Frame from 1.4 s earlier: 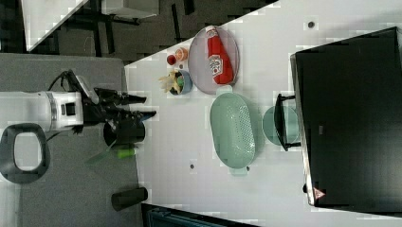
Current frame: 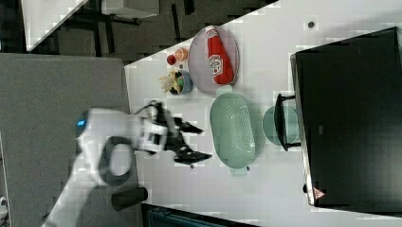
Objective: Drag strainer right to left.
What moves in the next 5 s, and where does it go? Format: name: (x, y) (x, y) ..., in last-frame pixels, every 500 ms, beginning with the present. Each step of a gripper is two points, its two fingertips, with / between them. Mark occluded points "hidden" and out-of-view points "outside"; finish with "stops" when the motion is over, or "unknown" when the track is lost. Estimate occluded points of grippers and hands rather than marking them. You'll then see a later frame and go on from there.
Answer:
green oval strainer: (234, 130) (234, 130) (232, 131) (230, 131) (225, 132) (214, 133) (203, 135) (193, 137) (184, 137) (178, 137) (173, 138)
robot gripper: (203, 131)/(212, 156) (219, 115)/(226, 140) (227, 114)/(232, 138) (232, 119)/(236, 142) (230, 122)/(233, 145) (213, 124)/(216, 147) (201, 126)/(203, 149) (191, 128)/(194, 150) (182, 126)/(184, 147) (175, 126)/(178, 146) (172, 128)/(175, 147)

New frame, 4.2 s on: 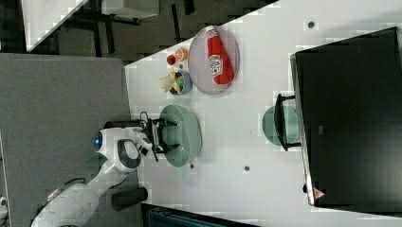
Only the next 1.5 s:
green oval strainer: (180, 136) (176, 137) (171, 138) (167, 139)
robot gripper: (177, 125)/(180, 145) (174, 127)/(176, 146) (171, 129)/(173, 148) (167, 130)/(170, 150)

